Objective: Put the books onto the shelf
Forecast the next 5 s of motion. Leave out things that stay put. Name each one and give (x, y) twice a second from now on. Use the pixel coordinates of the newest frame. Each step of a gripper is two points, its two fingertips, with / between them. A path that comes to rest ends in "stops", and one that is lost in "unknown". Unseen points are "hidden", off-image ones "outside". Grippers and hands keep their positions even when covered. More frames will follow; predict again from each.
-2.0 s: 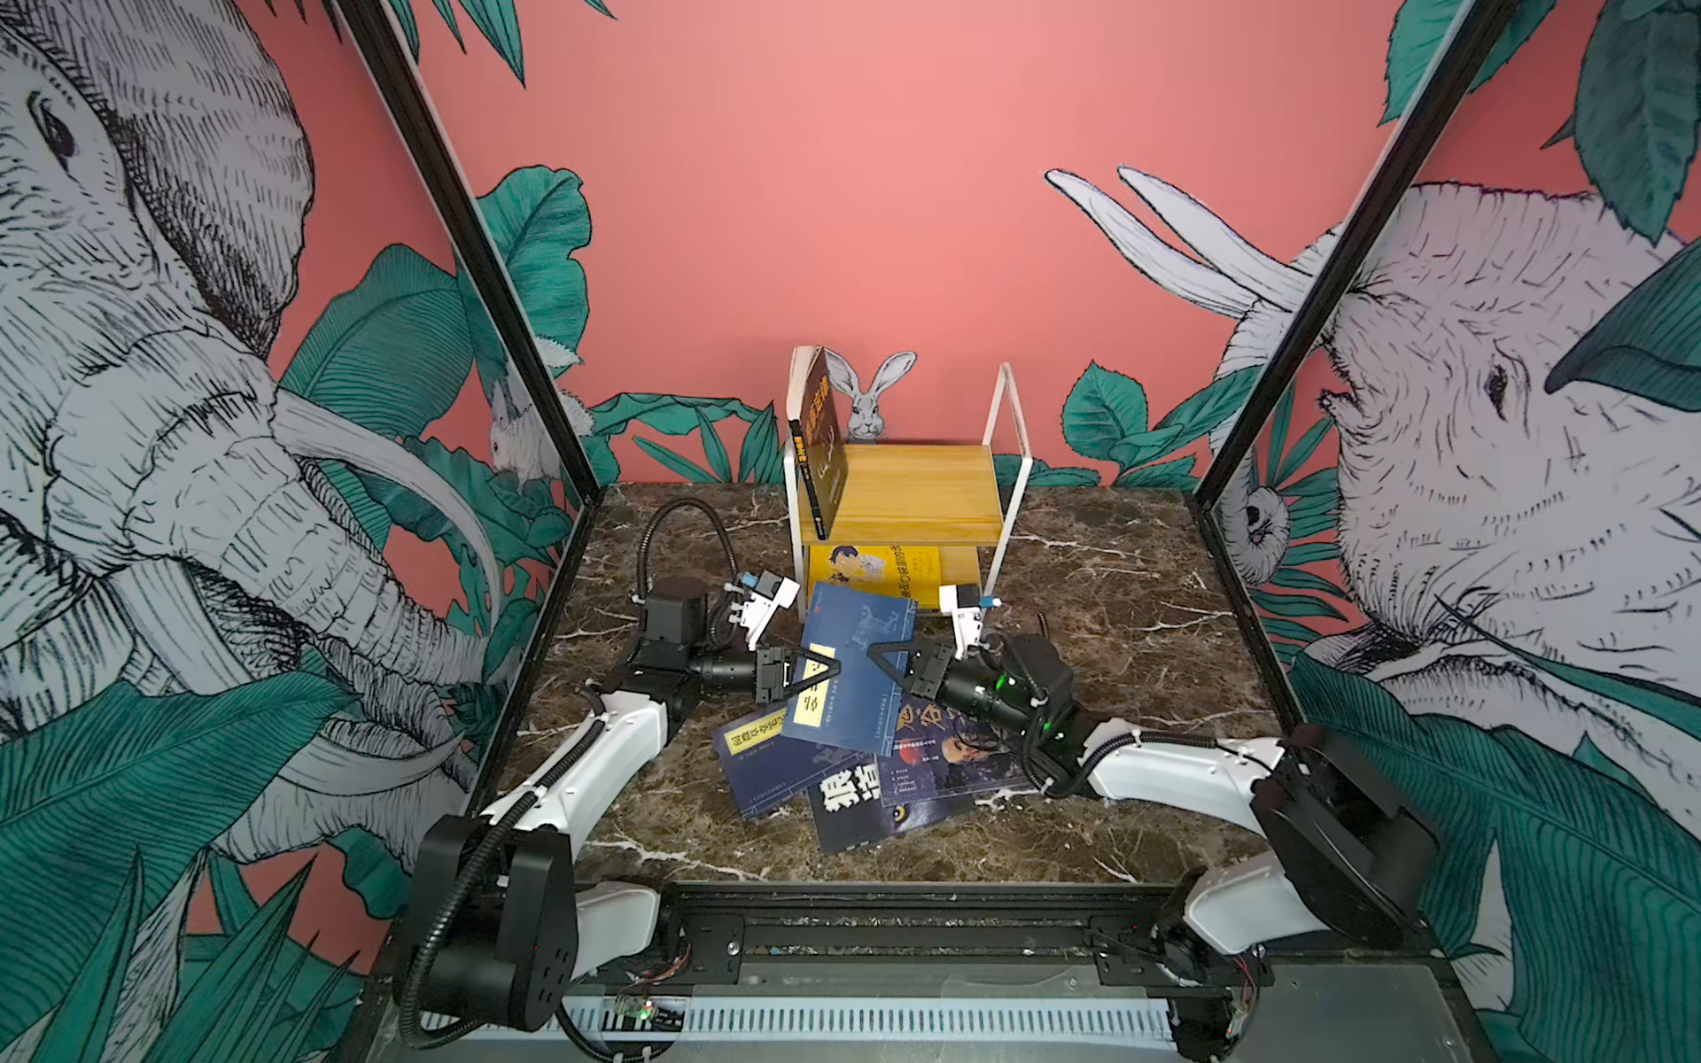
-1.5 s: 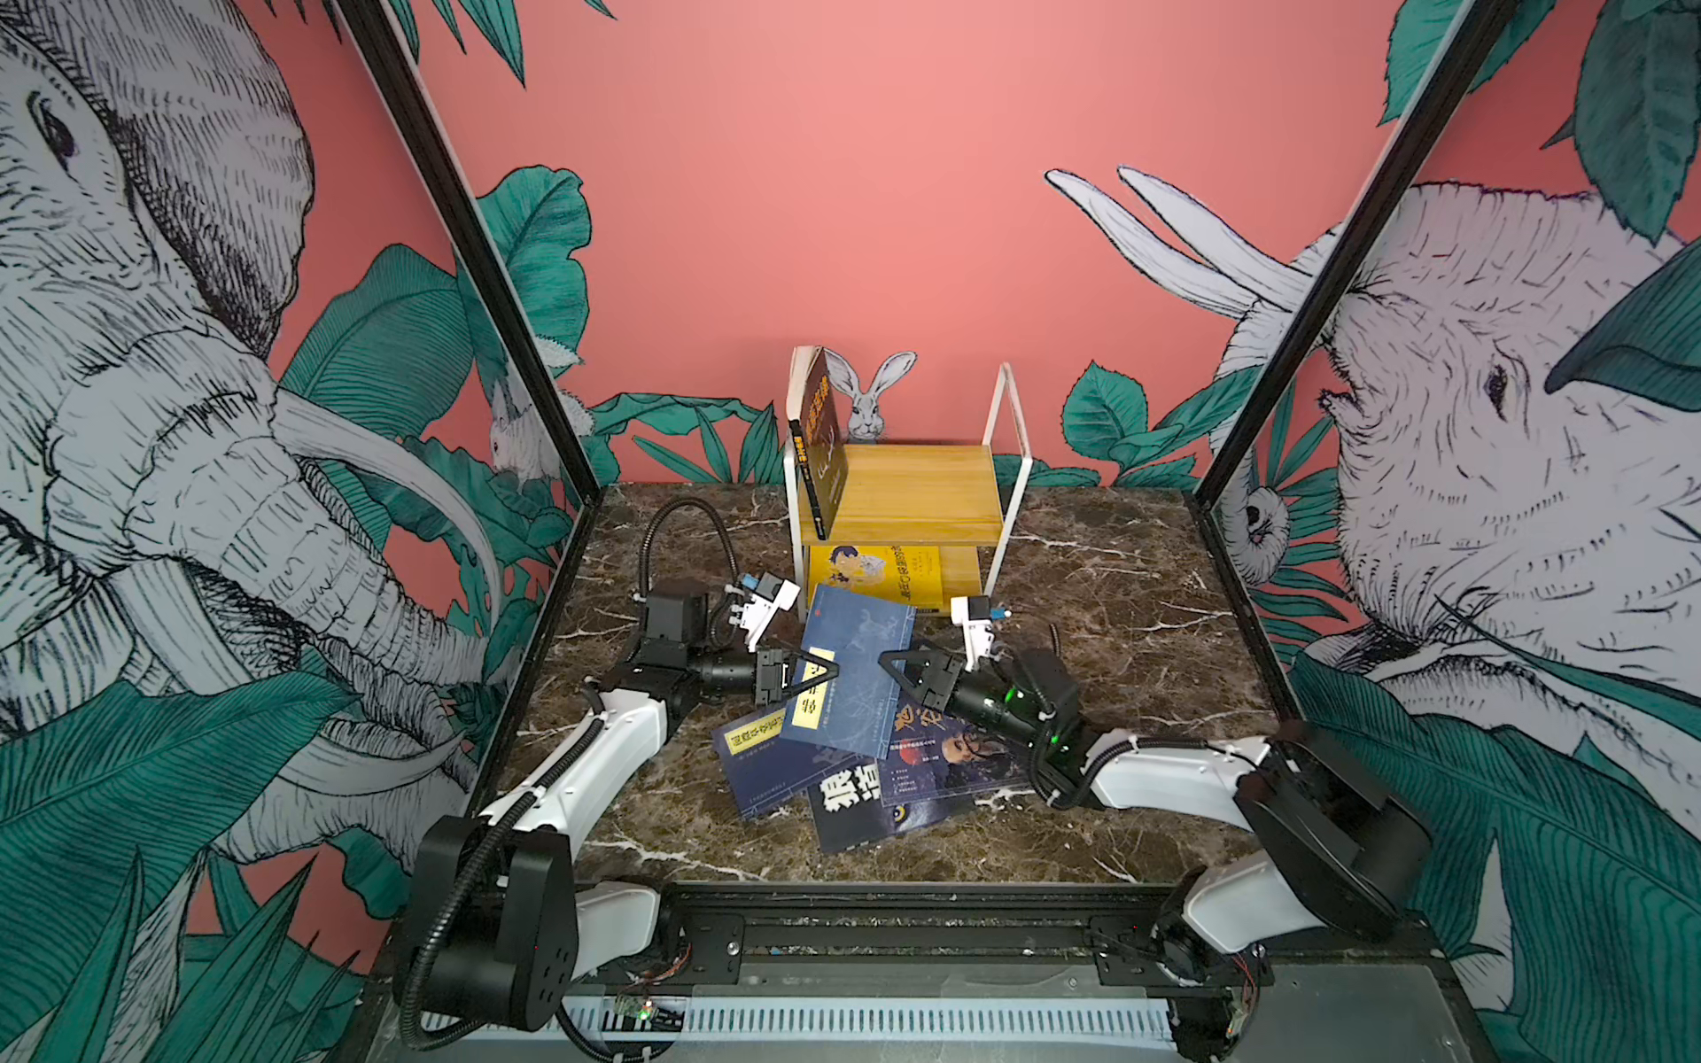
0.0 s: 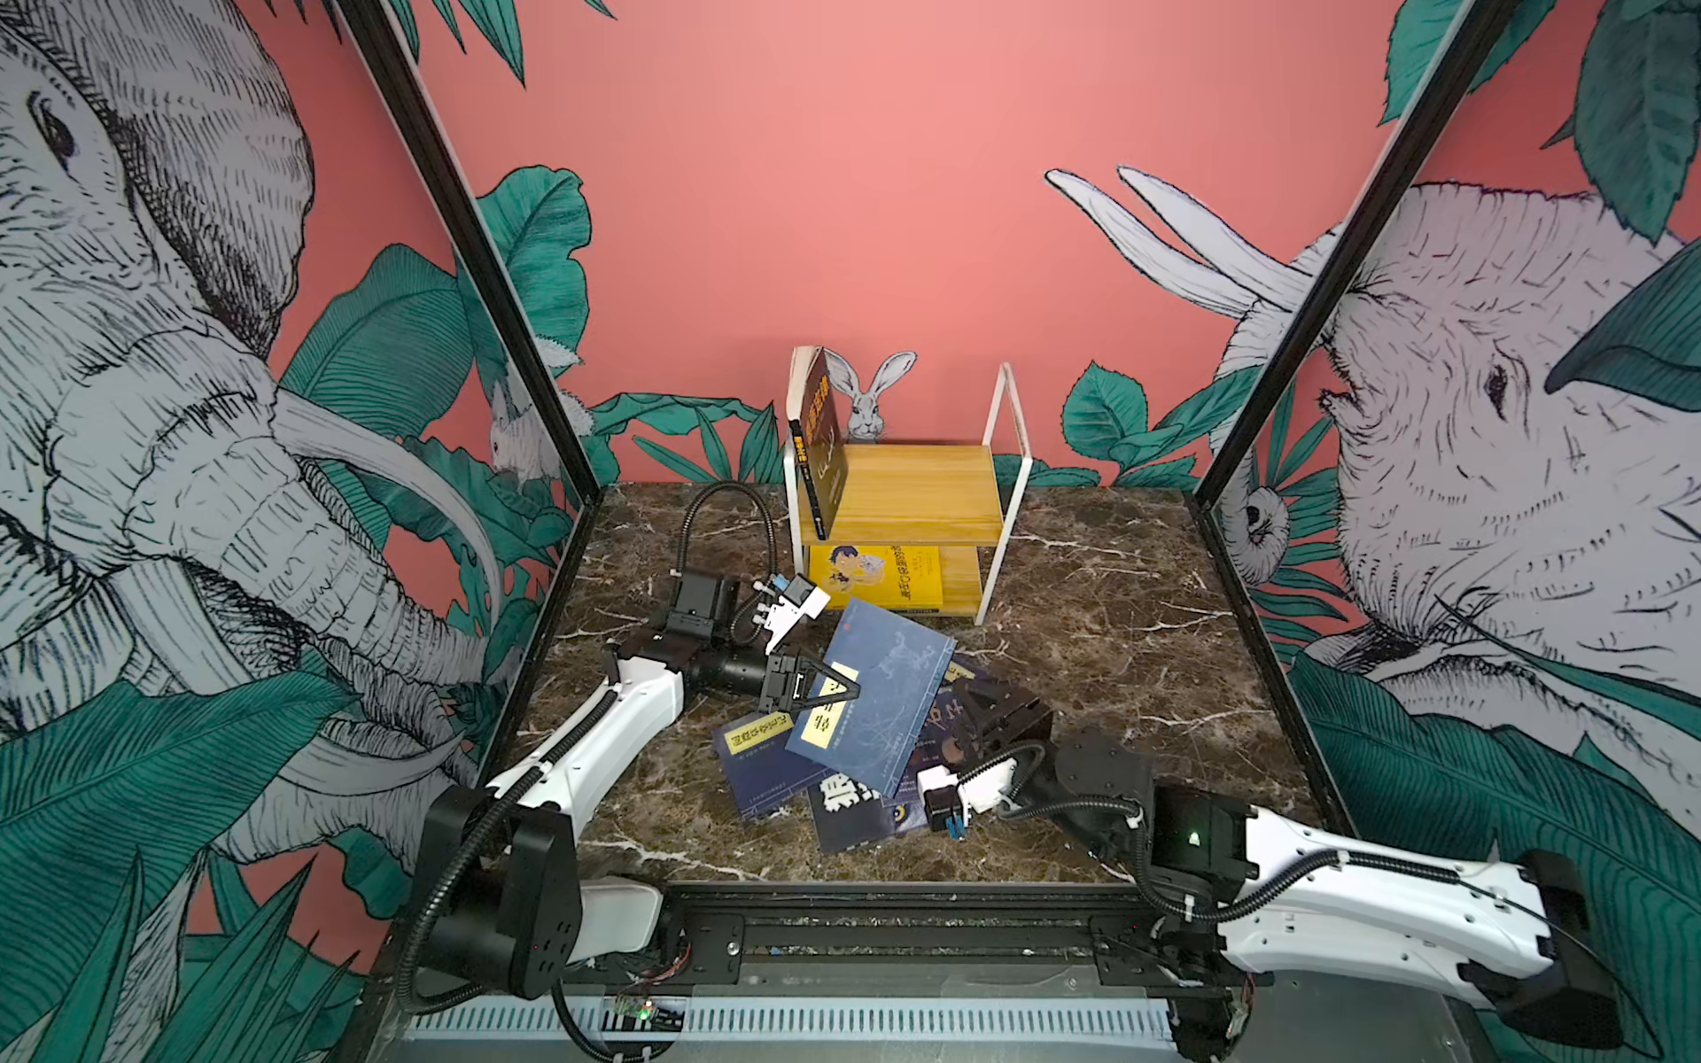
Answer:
blue book with yellow label: (872, 694) (876, 702) (880, 710) (888, 723) (904, 685) (896, 629) (889, 578) (886, 597) (881, 601) (875, 608) (872, 619)
left gripper: (861, 686)/(853, 699) (865, 695)/(856, 707) (869, 704)/(858, 715) (853, 718)/(835, 733) (793, 684)/(777, 708) (766, 667)/(750, 693) stops
right gripper: (944, 744)/(949, 765) (922, 736)/(932, 756) (901, 728)/(914, 747) (904, 733)/(917, 747) (916, 696)/(923, 711) (901, 642)/(907, 658) (887, 595)/(892, 611) (877, 611)/(882, 625) (870, 604)/(878, 621) stops

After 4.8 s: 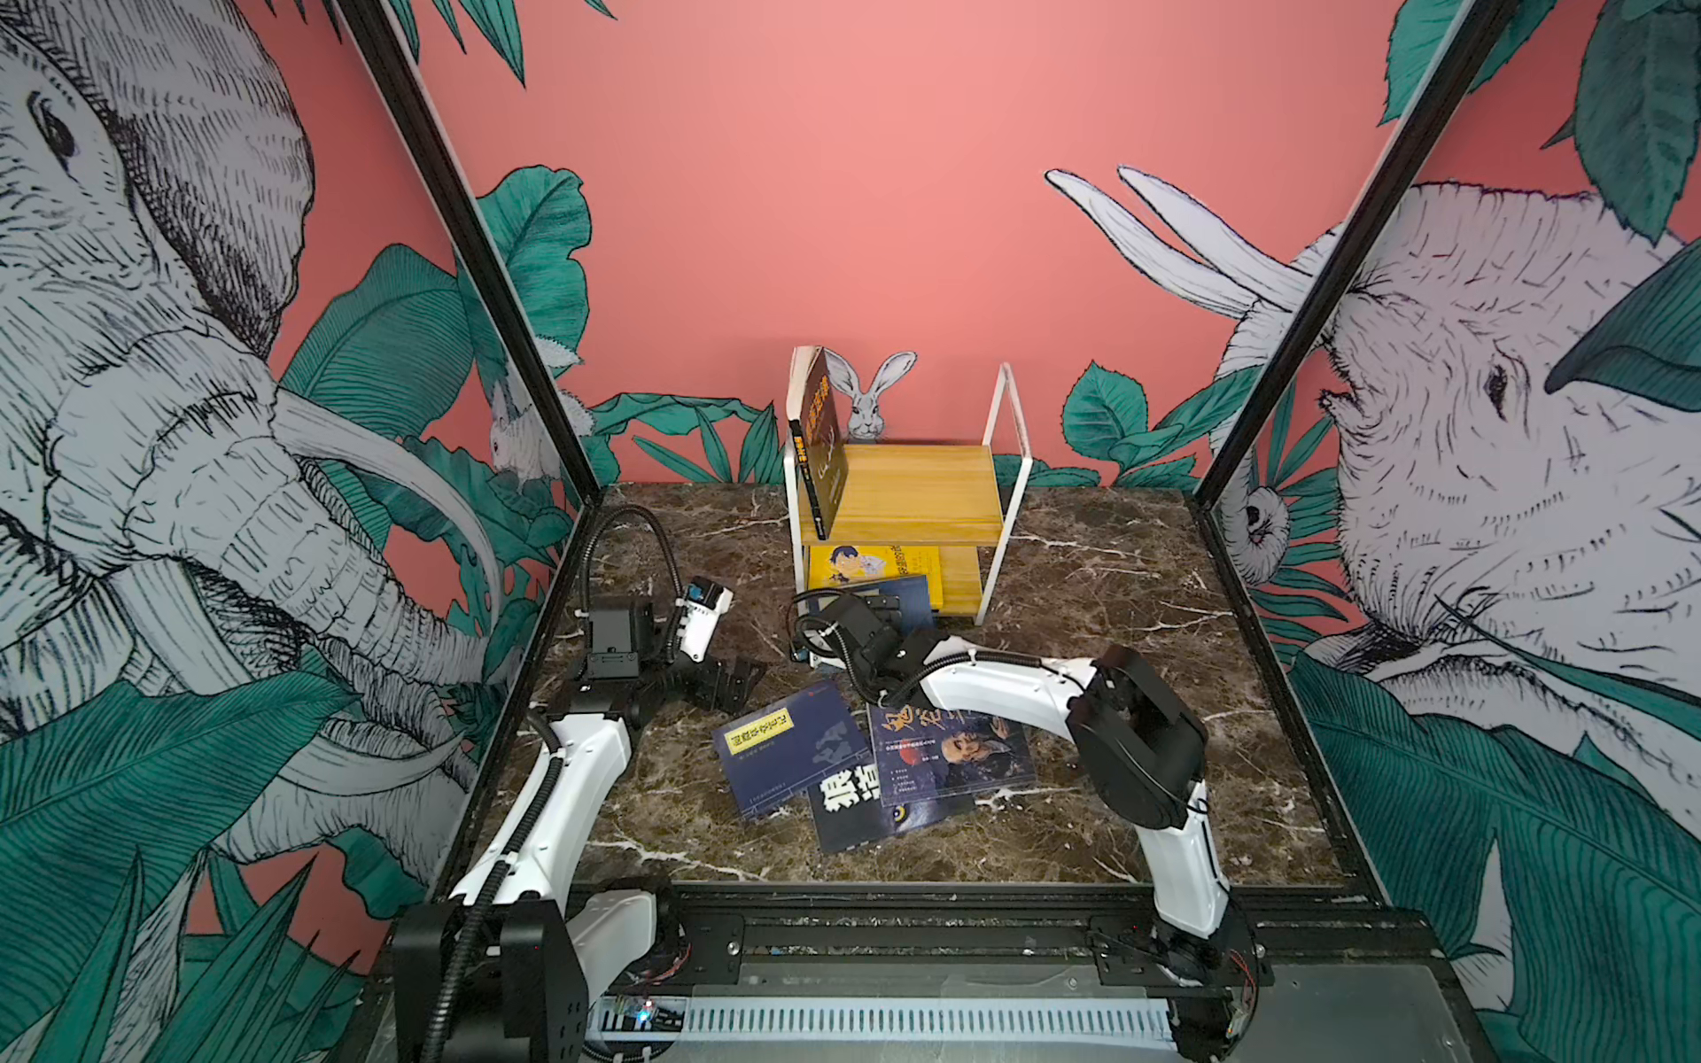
left gripper: (771, 664)/(755, 688) (771, 662)/(755, 688) (803, 638)/(789, 662) (826, 622)/(812, 643) (836, 619)/(823, 636) (840, 616)/(827, 632) stops
right gripper: (874, 595)/(882, 619) (879, 595)/(887, 622) (911, 630)/(913, 653) (930, 639)/(926, 665) (921, 617)/(920, 651) (914, 609)/(917, 642) (910, 607)/(915, 638) (906, 621)/(914, 645) (901, 639)/(911, 655) (900, 631)/(910, 647) (895, 620)/(903, 636)

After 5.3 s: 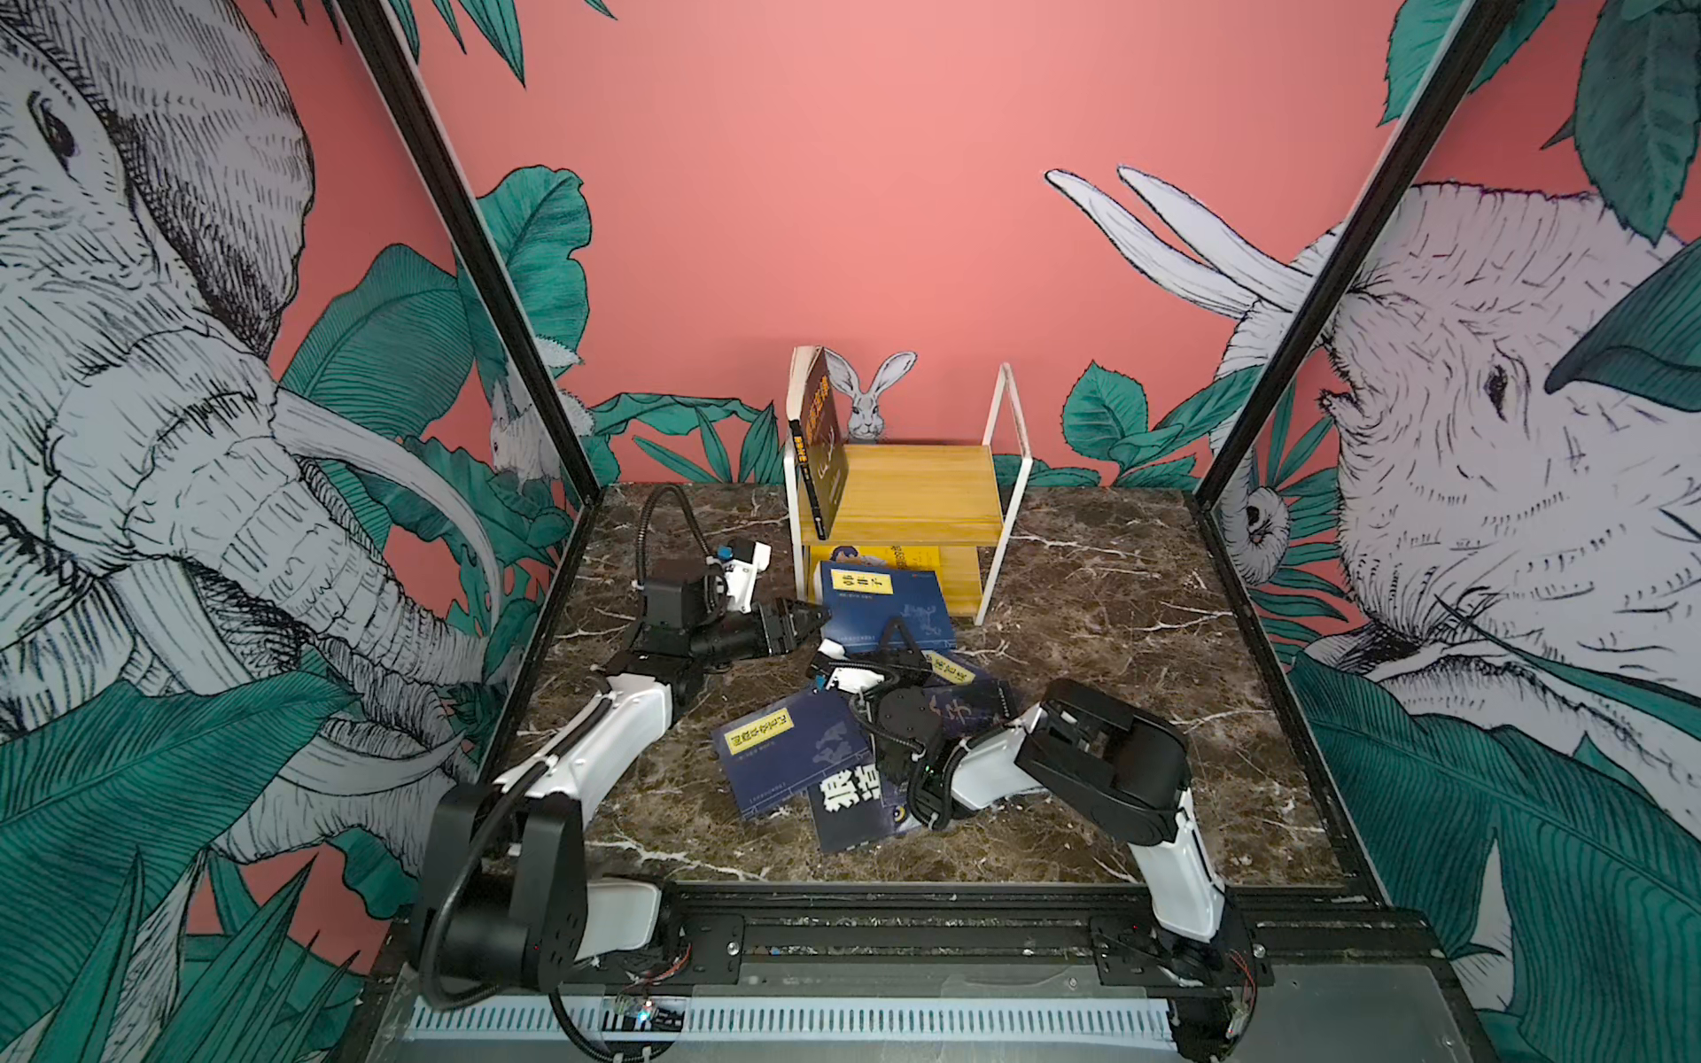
blue book with yellow label: (888, 609) (904, 582) (878, 587) (874, 593) (874, 590) (874, 585) stops
left gripper: (829, 611)/(819, 632) (781, 667)/(765, 699) (767, 682)/(748, 716) stops
right gripper: (893, 617)/(901, 632) (909, 593)/(914, 609) (878, 596)/(886, 612) (870, 595)/(879, 611) (866, 582)/(876, 599) (865, 571)/(876, 590) (871, 569)/(881, 587) (877, 563)/(886, 582) stops

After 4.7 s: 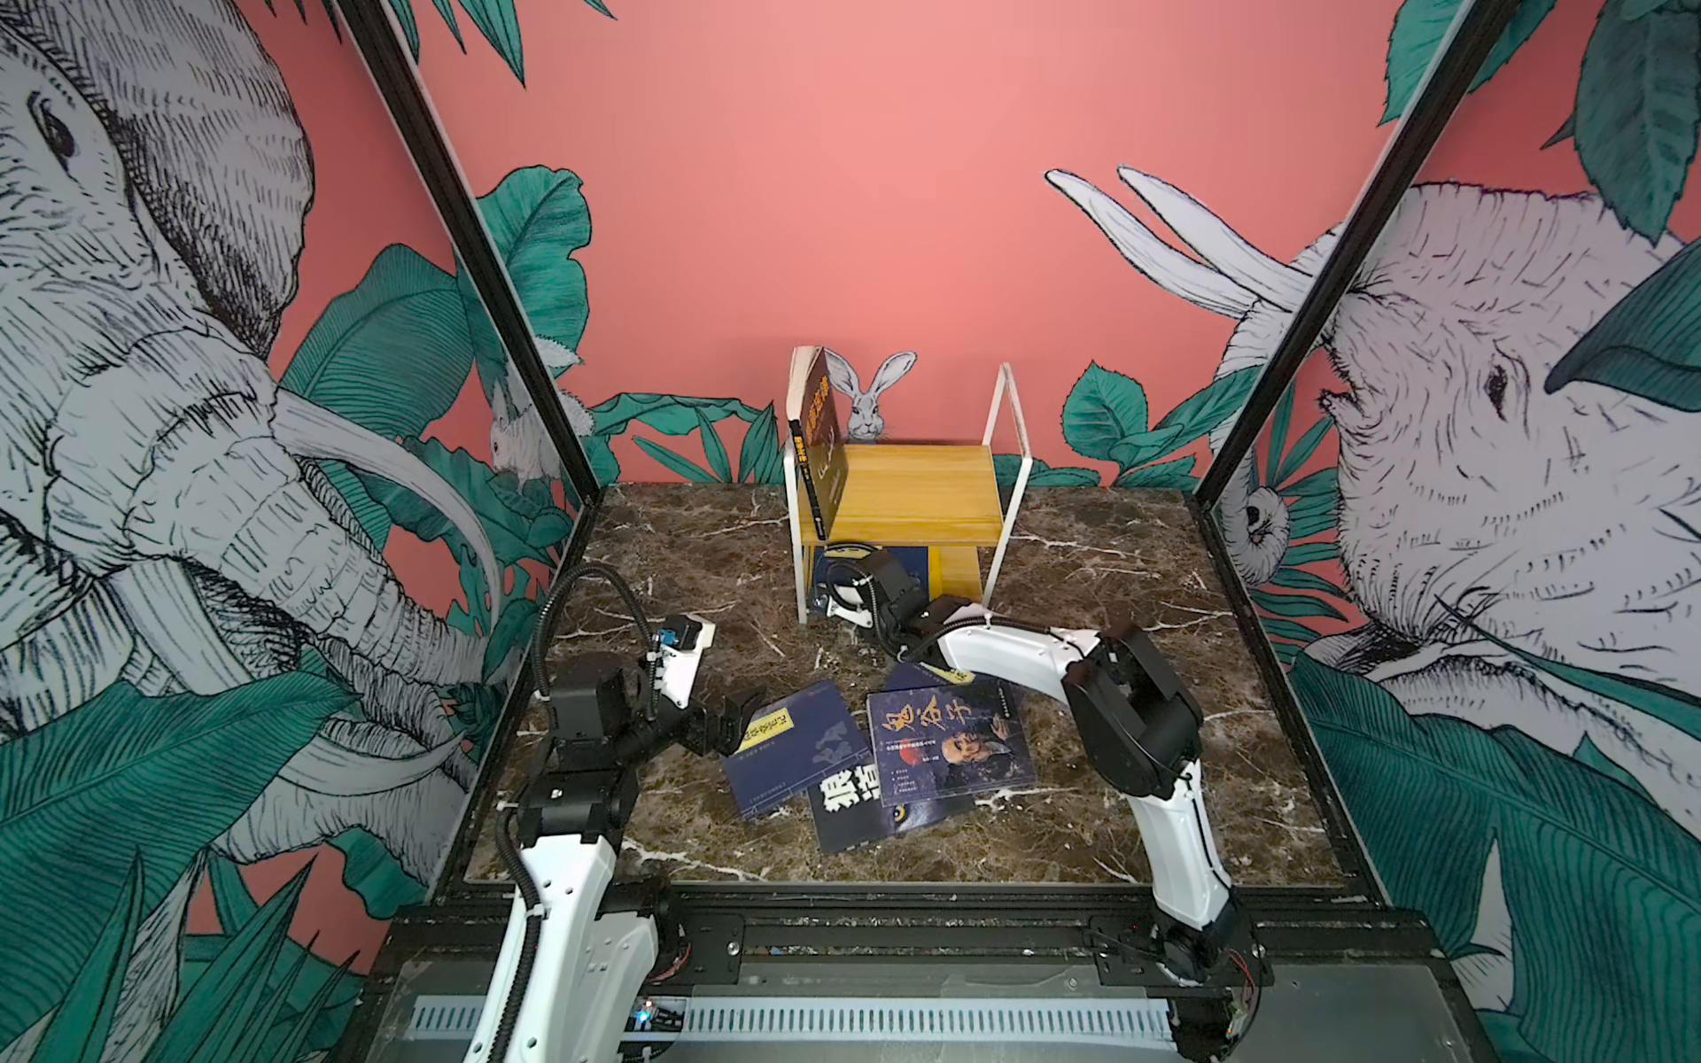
left gripper: (763, 688)/(744, 723) (763, 688)/(744, 723) (763, 688)/(744, 723) (763, 688)/(744, 723) (763, 688)/(744, 723) (783, 690)/(764, 724) (809, 693)/(788, 725) (843, 697)/(821, 724) (869, 698)/(850, 720) (887, 697)/(871, 715) (903, 700)/(887, 712)
right gripper: (872, 555)/(882, 574) (872, 554)/(882, 572) (873, 552)/(883, 570) (874, 549)/(885, 568) (878, 546)/(888, 564) (910, 590)/(919, 611) (947, 647)/(956, 670) (988, 702)/(994, 727) (1007, 736)/(1013, 763) (1009, 750)/(1014, 777) (1006, 752)/(1012, 779)

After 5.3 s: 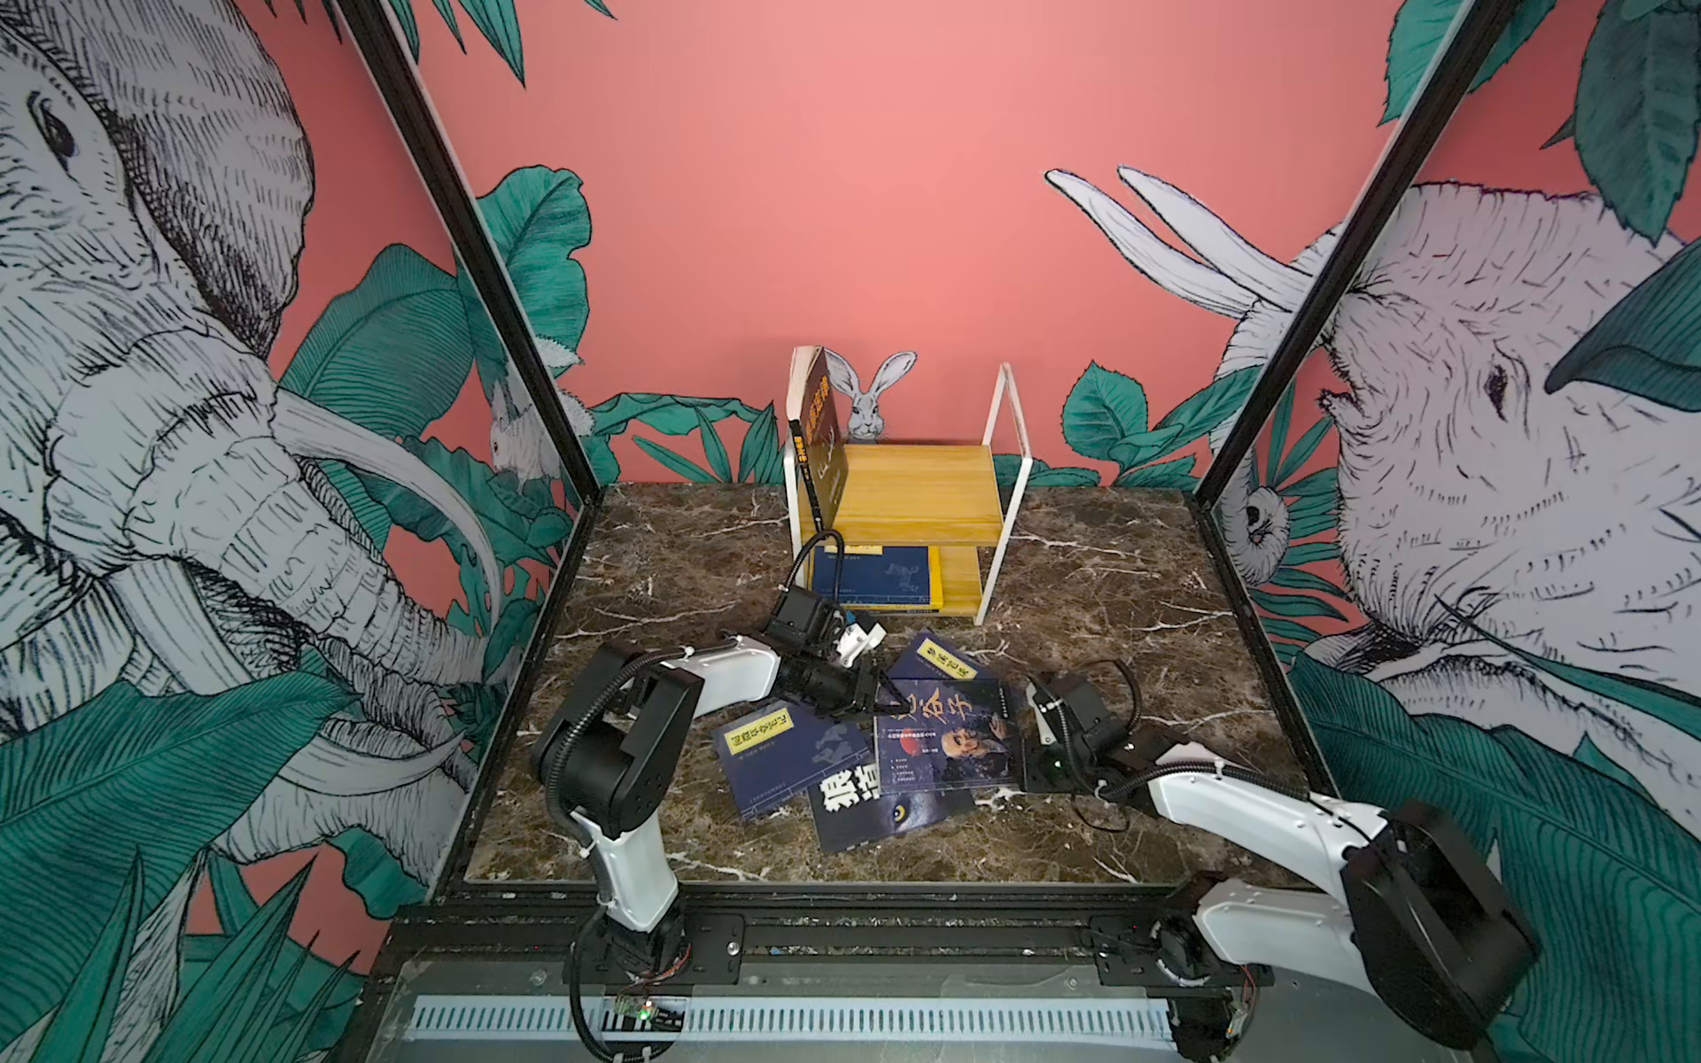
purple book with portrait: (949, 733) (947, 729) (942, 715) (922, 684) (922, 678) (922, 680) (932, 671) (944, 654) (952, 587) (942, 481) (906, 435)
left gripper: (909, 702)/(893, 712) (905, 699)/(891, 710) (894, 685)/(883, 696) (872, 659)/(861, 670) (866, 651)/(856, 662) (866, 651)/(856, 662) (854, 642)/(845, 659) (822, 623)/(809, 642) (787, 617)/(771, 638) (773, 618)/(759, 642) (768, 621)/(755, 645)
right gripper: (1005, 752)/(1010, 779) (1011, 754)/(1016, 781) (1022, 733)/(1030, 762) (974, 728)/(984, 751) (940, 721)/(953, 737) (927, 703)/(938, 719) (938, 686)/(947, 704) (952, 670)/(960, 689) (962, 614)/(973, 630) (949, 523)/(961, 527) (904, 482)/(919, 482)

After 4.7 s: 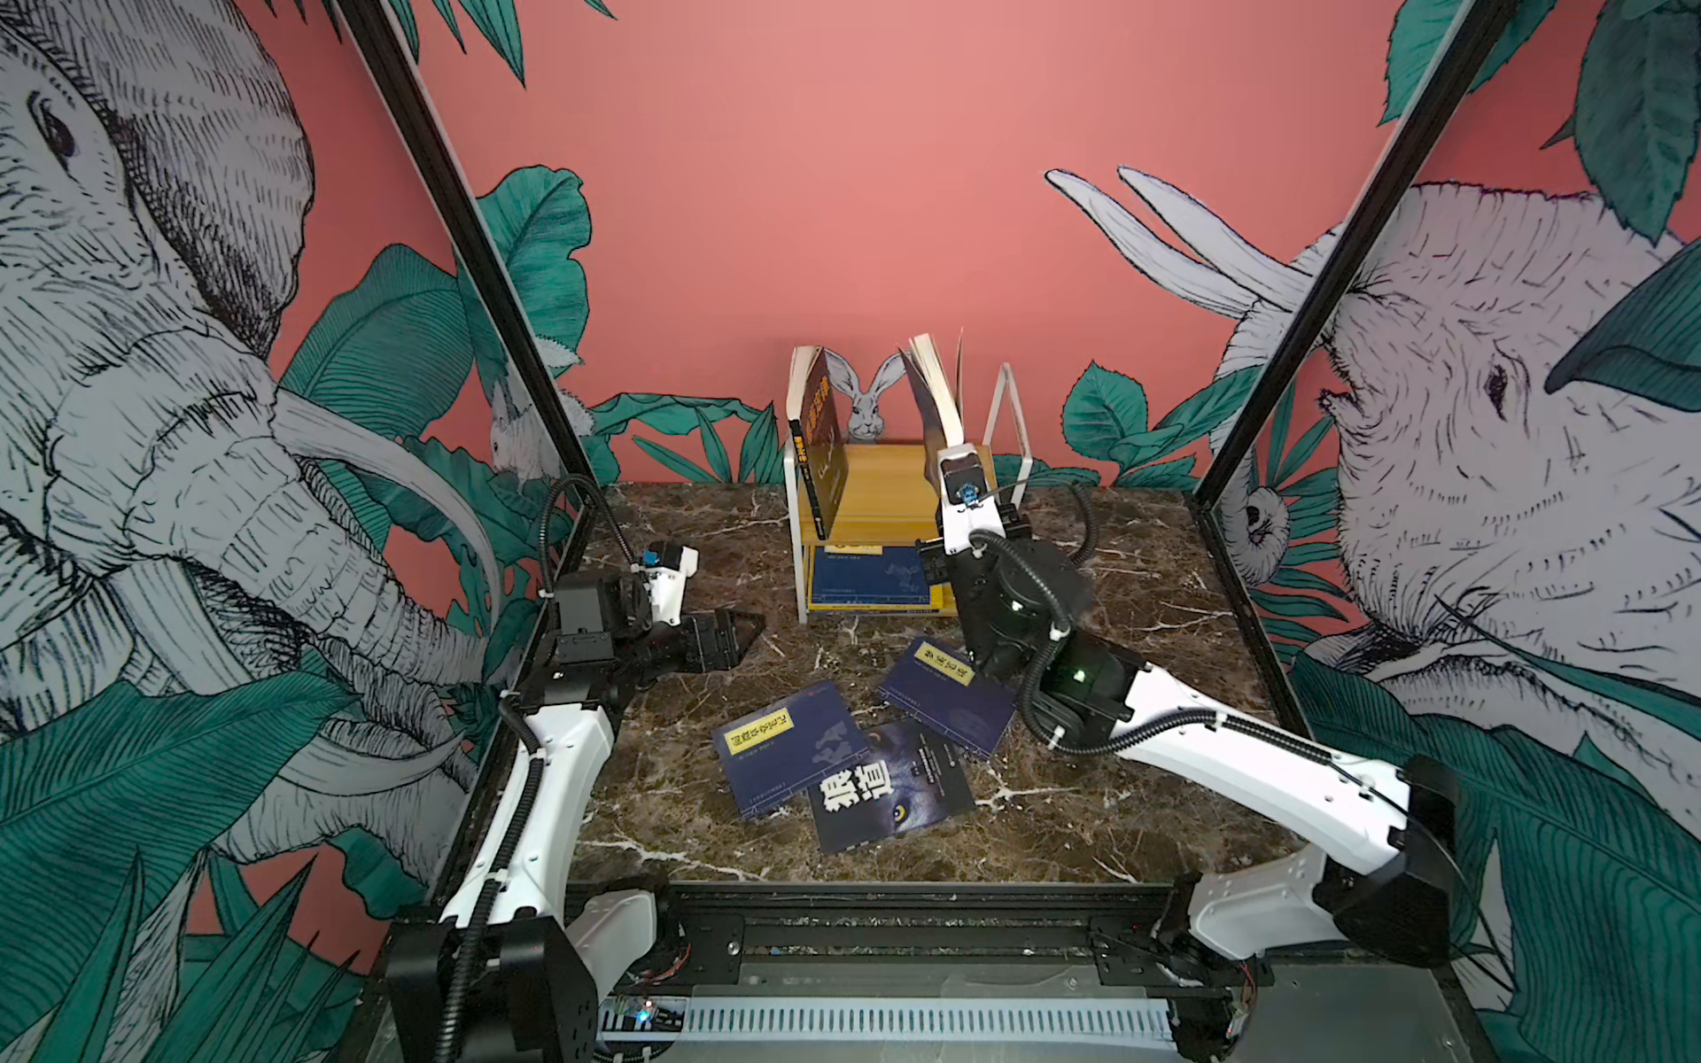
purple book with portrait: (938, 438) (885, 433) (875, 436) (865, 438) (858, 440) (849, 441) (834, 441) stops
right gripper: (944, 486)/(957, 486) (877, 478)/(893, 478) (864, 475)/(881, 475) (852, 473)/(870, 473) (843, 475)/(863, 475) (833, 478)/(855, 478) (812, 479)/(840, 479) (824, 500)/(858, 497) (863, 509)/(886, 505) (872, 499)/(887, 496) (861, 492)/(874, 490)

